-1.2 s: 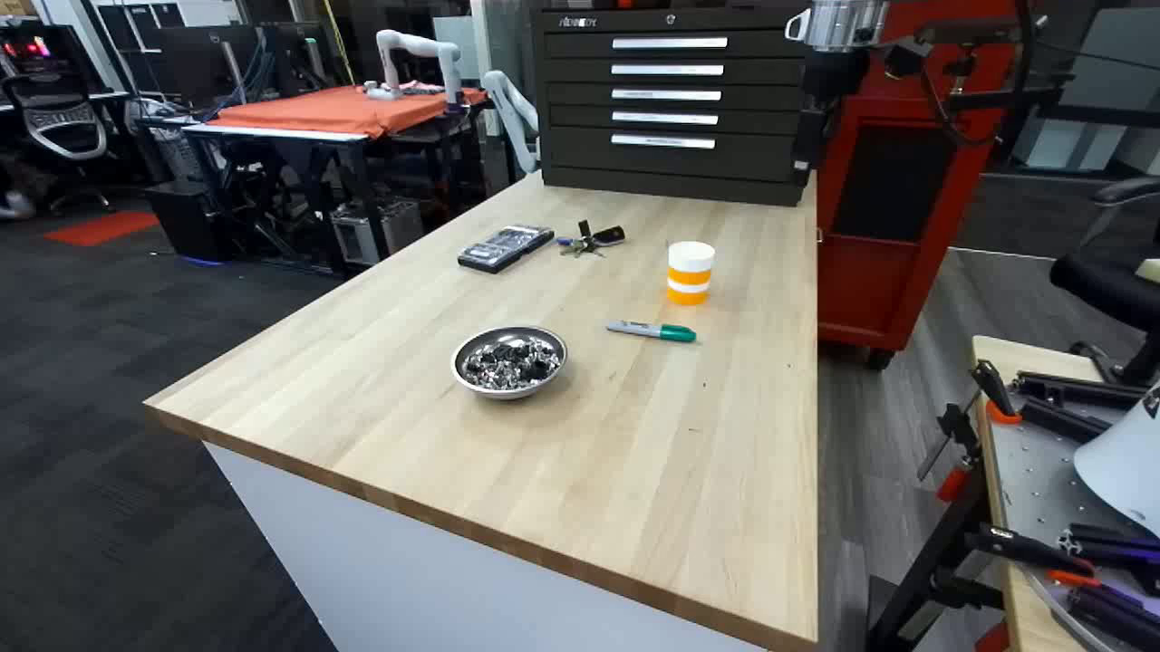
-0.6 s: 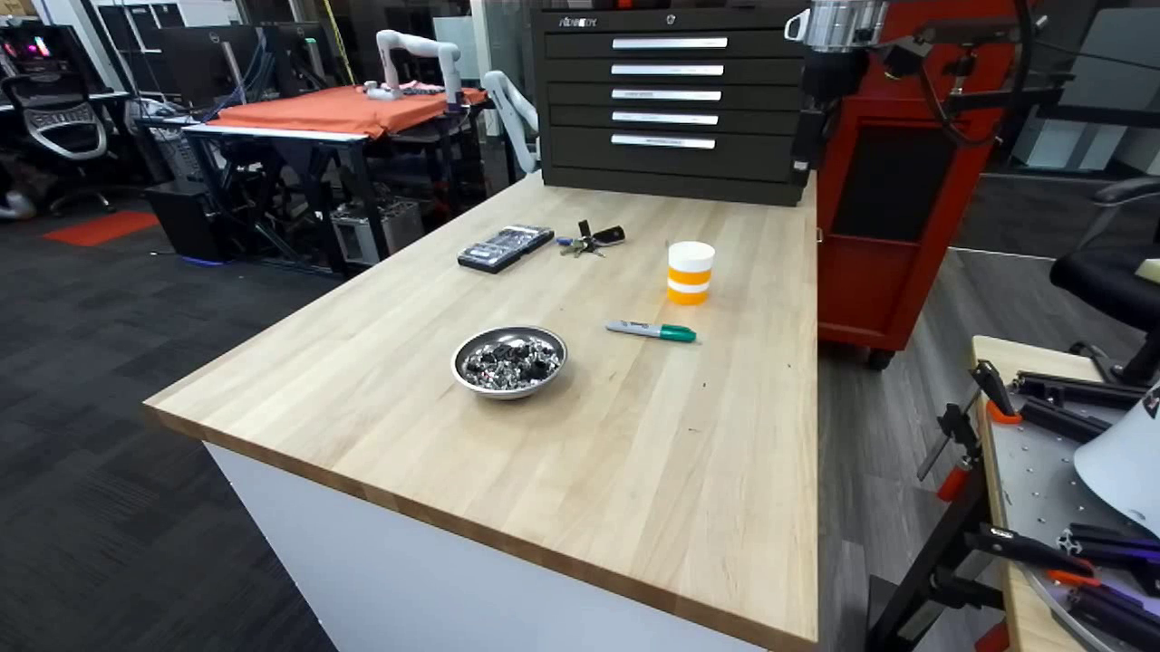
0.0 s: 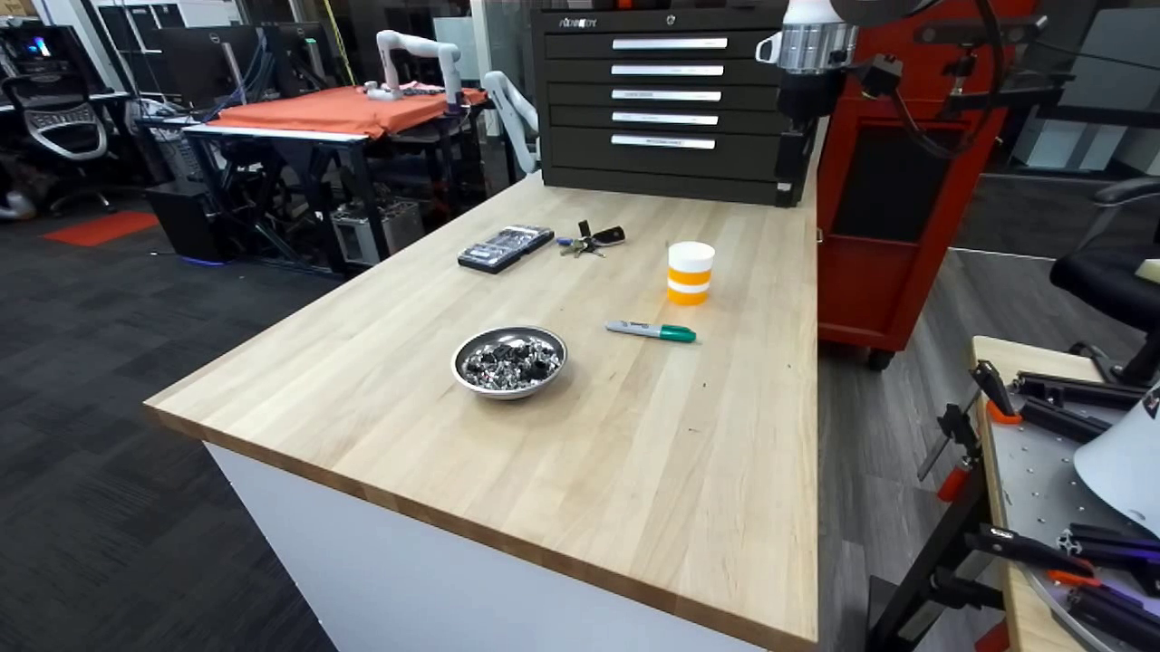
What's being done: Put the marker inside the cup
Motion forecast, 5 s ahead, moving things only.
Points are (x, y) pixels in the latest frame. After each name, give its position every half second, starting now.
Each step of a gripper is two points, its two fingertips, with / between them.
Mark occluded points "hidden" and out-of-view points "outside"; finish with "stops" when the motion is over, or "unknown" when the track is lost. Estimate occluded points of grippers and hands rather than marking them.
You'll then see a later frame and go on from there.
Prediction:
gripper: (792, 186)/(782, 205) (751, 197)/(743, 219) (719, 206)/(709, 226) (704, 227)/(692, 249) (702, 248)/(691, 273) (696, 280)/(687, 308) (687, 297)/(678, 326) (683, 310)/(674, 339) (679, 323)/(673, 346) (676, 328)/(674, 336) (675, 321)/(673, 328)

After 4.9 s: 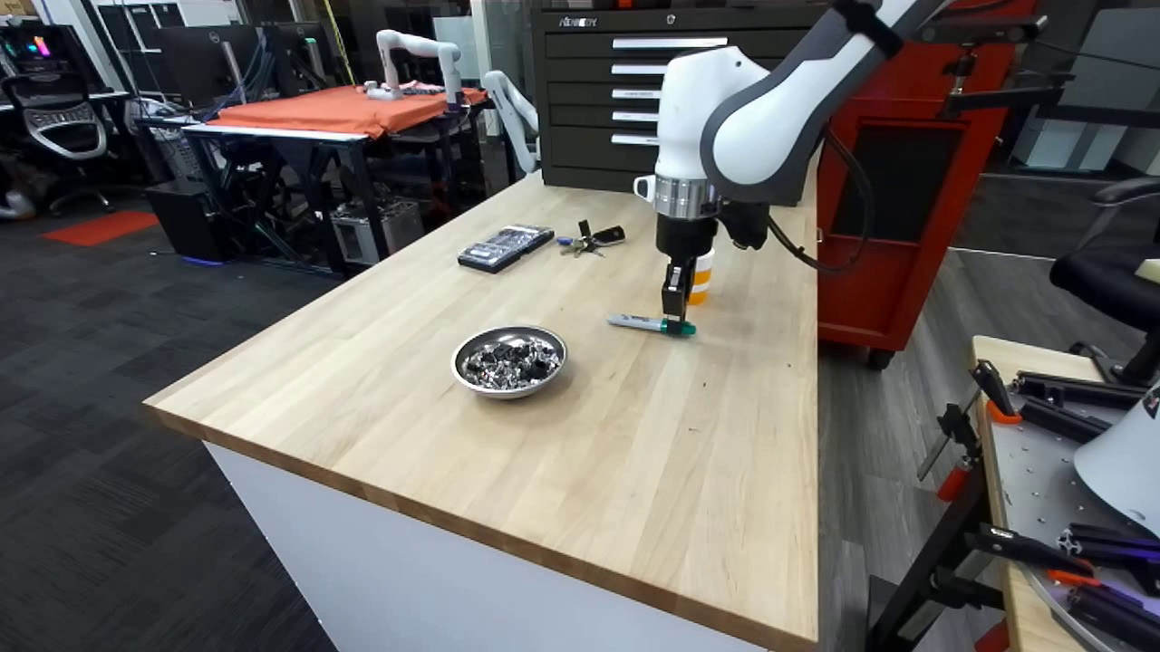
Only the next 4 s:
grey marker with green cap: (652, 324) (643, 288) (660, 234) (698, 214) (731, 199) (731, 208) (731, 218) (721, 235) (701, 255)
gripper: (676, 323)/(674, 331) (666, 288)/(664, 295) (686, 231)/(684, 236) (728, 189)/(728, 193) (754, 188)/(756, 192) (757, 191)/(760, 195) (750, 200)/(753, 202) (739, 216)/(744, 219) (725, 209)/(737, 215)

